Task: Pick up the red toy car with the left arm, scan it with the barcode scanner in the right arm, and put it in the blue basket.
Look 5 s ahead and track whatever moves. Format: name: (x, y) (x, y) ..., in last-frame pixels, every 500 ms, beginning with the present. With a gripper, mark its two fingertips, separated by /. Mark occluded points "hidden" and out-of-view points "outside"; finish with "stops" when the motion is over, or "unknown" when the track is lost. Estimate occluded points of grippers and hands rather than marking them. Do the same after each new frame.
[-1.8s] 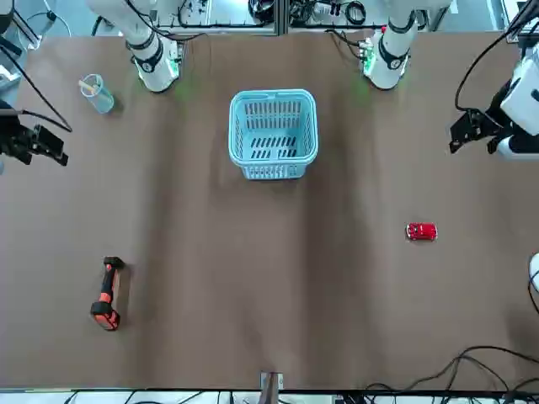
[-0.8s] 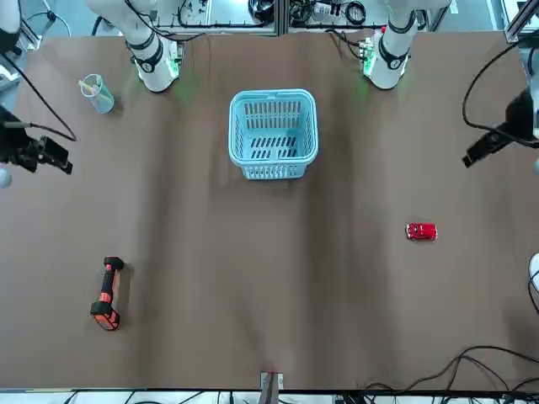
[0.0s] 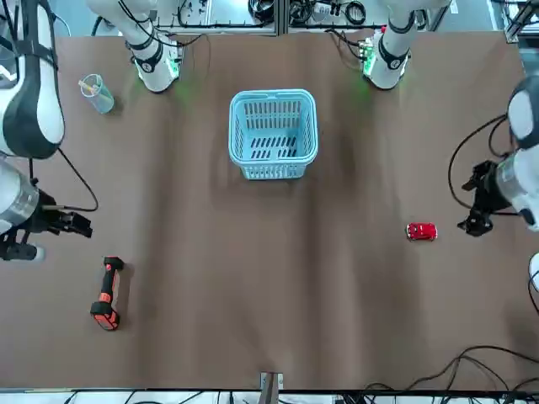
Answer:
red toy car: (421, 231) (421, 231) (421, 231) (421, 231) (421, 231) (419, 231) (404, 230) (370, 219) (342, 206) (323, 195) (305, 192)
black and orange barcode scanner: (107, 295) (107, 295) (107, 295) (107, 295) (107, 295) (107, 295) (107, 295) (107, 295) (108, 295) (111, 291) (120, 270)
left gripper: (90, 237)/(91, 223) (98, 265)/(98, 251) (106, 289)/(106, 275) (114, 296)/(114, 279) (118, 300)/(117, 283) (122, 301)/(121, 284) (122, 301)/(121, 284) (122, 297)/(121, 282) (119, 293)/(119, 282) (119, 287)/(118, 278) (126, 268)/(126, 260)
right gripper: (459, 226)/(463, 187) (449, 231)/(450, 194) (438, 236)/(437, 202) (430, 242)/(427, 211) (427, 243)/(425, 217) (423, 240)/(422, 223) (408, 240)/(407, 221) (374, 229)/(374, 210) (346, 216)/(347, 197) (328, 206)/(329, 186) (310, 203)/(310, 182)

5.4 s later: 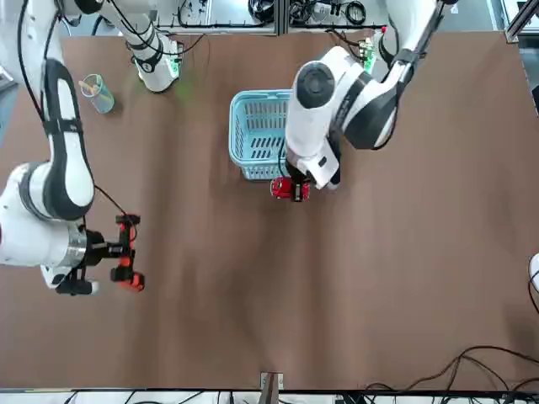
red toy car: (290, 189) (273, 184) (267, 181) (262, 179) (257, 177) (257, 177) (256, 176) (259, 151) (264, 112) (266, 120) (266, 131)
black and orange barcode scanner: (127, 254) (157, 209) (167, 180) (182, 166) (199, 159) (192, 152) (172, 158) (130, 197) (79, 251) (86, 270) (99, 270)
left gripper: (132, 253)/(131, 245) (158, 211)/(155, 202) (167, 184)/(163, 175) (182, 172)/(178, 163) (199, 165)/(195, 156) (192, 158)/(188, 148) (173, 164)/(169, 155) (134, 198)/(132, 189) (86, 246)/(86, 236) (94, 266)/(94, 257) (106, 267)/(106, 258)
right gripper: (296, 200)/(296, 179) (278, 193)/(278, 174) (271, 190)/(271, 171) (266, 188)/(266, 169) (261, 186)/(261, 167) (261, 186)/(261, 167) (261, 185)/(261, 166) (261, 160)/(263, 143) (262, 120)/(266, 104) (265, 127)/(269, 112) (264, 139)/(269, 124)

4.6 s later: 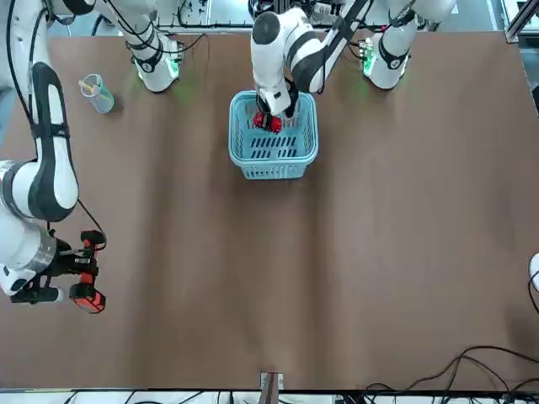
red toy car: (267, 122) (266, 133) (264, 136) (263, 139) (264, 144) (265, 148) stops
black and orange barcode scanner: (88, 273) (102, 270) (108, 267) (110, 265) stops
left gripper: (95, 269)/(95, 260) (108, 266)/(108, 257) (115, 262)/(115, 253) (117, 260)/(117, 252) (119, 260)/(119, 252) (121, 260)/(121, 252) (121, 260)/(121, 251) (121, 259)/(121, 251) (122, 260)/(122, 249) (122, 263)/(122, 247) (115, 261)/(114, 243)
right gripper: (265, 130)/(269, 114) (263, 141)/(269, 126) (261, 144)/(267, 129) (260, 146)/(266, 132) (260, 150)/(268, 138) (260, 153)/(270, 142) (258, 154)/(270, 142) (257, 155)/(271, 142) (264, 153)/(273, 140) (292, 160)/(293, 147) (336, 169)/(333, 156)

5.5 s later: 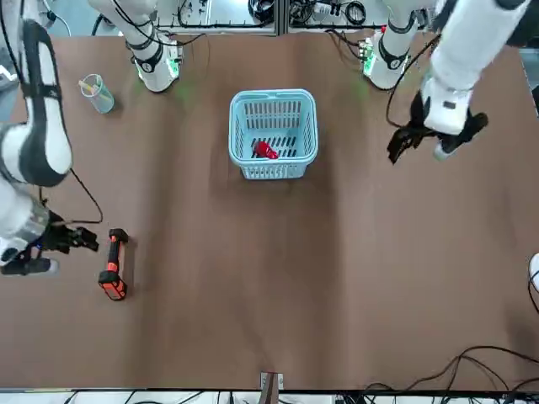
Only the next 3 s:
left gripper: (97, 251)/(95, 235) (59, 205)/(61, 195) (49, 171)/(52, 162) (49, 153)/(52, 143) (51, 150)/(54, 140) stops
right gripper: (393, 163)/(389, 150) (439, 136)/(435, 125) (442, 134)/(440, 124) (440, 142)/(438, 132) stops

